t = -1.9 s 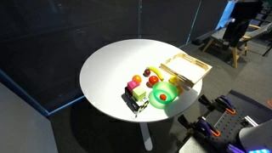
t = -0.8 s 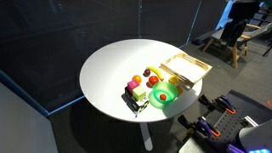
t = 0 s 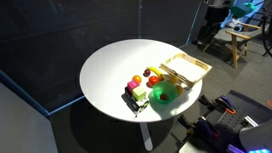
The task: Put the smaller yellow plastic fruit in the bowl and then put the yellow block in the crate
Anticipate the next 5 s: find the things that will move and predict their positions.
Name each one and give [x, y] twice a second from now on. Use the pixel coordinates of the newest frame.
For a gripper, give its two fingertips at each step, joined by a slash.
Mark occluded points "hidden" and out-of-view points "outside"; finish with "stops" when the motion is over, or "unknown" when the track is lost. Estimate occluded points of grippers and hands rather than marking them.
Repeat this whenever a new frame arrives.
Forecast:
gripper: [208, 44]/[200, 49] [198, 48]/[189, 54] [195, 54]/[185, 59] [193, 56]/[183, 61] [193, 56]/[183, 61] [190, 60]/[180, 64] [185, 66]/[176, 70] [183, 71]/[174, 75] [181, 73]/[172, 78] [179, 74]/[170, 78] [178, 75]/[170, 79]

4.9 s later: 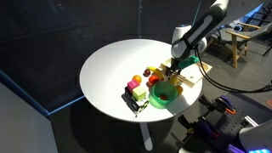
small yellow plastic lemon: [173, 79] [174, 79] [174, 79] [173, 76] [173, 73] [172, 70] [171, 70] [170, 73] [169, 79] [168, 85] [169, 90]
gripper: [179, 75]/[170, 79] [178, 76]/[170, 80] [177, 77]/[171, 80] [176, 77]/[171, 79] [177, 72]/[171, 75] [176, 67]/[171, 70] [174, 67]/[169, 70] [173, 70]/[170, 74] [173, 75]/[170, 80] [171, 81]/[169, 87] [171, 86]/[169, 92]

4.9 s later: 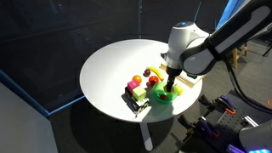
small yellow plastic lemon: [169, 89] [169, 96] stops
gripper: [171, 85]/[169, 91] [172, 88]/[170, 95] [173, 85]/[170, 96] [176, 82]/[171, 92] [174, 76]/[167, 85] [174, 76]/[166, 84] [174, 76]/[166, 84] [170, 75]/[162, 83] [162, 77]/[154, 86] [154, 78]/[145, 87] [152, 79]/[142, 88]

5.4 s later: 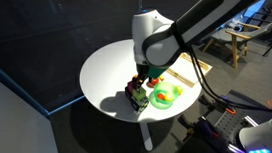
yellow-green block: [139, 93] [139, 93] [139, 93] [139, 93] [139, 93] [139, 91] [143, 85] [150, 78] [160, 73] [167, 69] [174, 66]
gripper: [150, 83]/[140, 92] [150, 87]/[139, 96] [150, 88]/[138, 96] [147, 88]/[136, 96] [144, 91]/[138, 96] [143, 89]/[137, 94] [147, 82]/[140, 87] [155, 76]/[149, 80] [164, 72]/[158, 75] [171, 68]/[165, 71] [178, 66]/[171, 69]

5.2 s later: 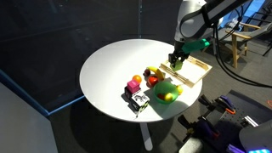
yellow-green block: [176, 65] [184, 62] [190, 58] [191, 63] [192, 67] [190, 68] [188, 67] [189, 66] [189, 66] [189, 68] [188, 70]
gripper: [181, 65]/[174, 67] [188, 63]/[181, 64] [194, 60]/[187, 60] [196, 64]/[190, 64] [197, 69]/[190, 69] [193, 68]/[188, 70] [191, 67]/[187, 69] [192, 66]/[188, 68] stops

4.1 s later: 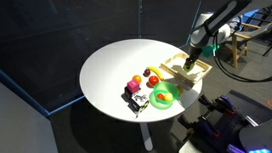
yellow-green block: [189, 66] [189, 68] [188, 70] [188, 72] stops
gripper: [192, 66]/[188, 69] [192, 66]/[188, 69] [192, 68]/[189, 71] [191, 70]/[188, 73] [191, 70]/[187, 74] [190, 69]/[185, 74] [190, 66]/[184, 71] [190, 64]/[184, 68] [189, 62]/[182, 67] [184, 63]/[177, 68] [181, 64]/[175, 69]

